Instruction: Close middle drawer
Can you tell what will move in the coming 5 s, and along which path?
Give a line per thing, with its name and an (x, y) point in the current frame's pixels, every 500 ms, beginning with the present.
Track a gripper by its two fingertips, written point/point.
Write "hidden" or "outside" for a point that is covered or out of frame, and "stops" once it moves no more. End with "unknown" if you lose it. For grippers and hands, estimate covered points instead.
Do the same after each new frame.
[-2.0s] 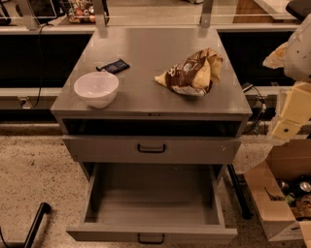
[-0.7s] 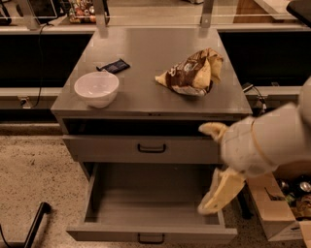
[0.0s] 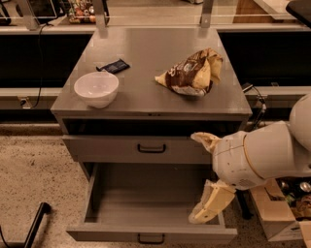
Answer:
robot gripper: (191, 136)/(190, 220) (194, 160)/(189, 235) (199, 193)/(195, 246) (194, 199)/(193, 246) (195, 201)/(194, 246) (192, 219)/(190, 246) (187, 239)/(186, 246) (185, 241)/(184, 246) (183, 243)/(182, 246) (179, 243)/(179, 246) (176, 244)/(176, 246)

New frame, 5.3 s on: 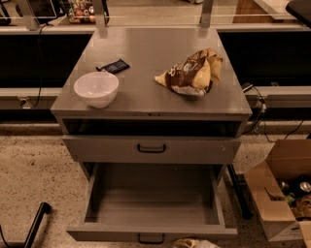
gray drawer with black handle: (152, 204) (152, 194) (153, 186) (153, 180) (153, 174) (153, 169) stops
robot gripper: (174, 244)/(173, 246) (176, 228)/(176, 231) (176, 213)/(176, 216) (176, 205)/(176, 207) (176, 194)/(176, 196) (175, 186)/(175, 188) stops

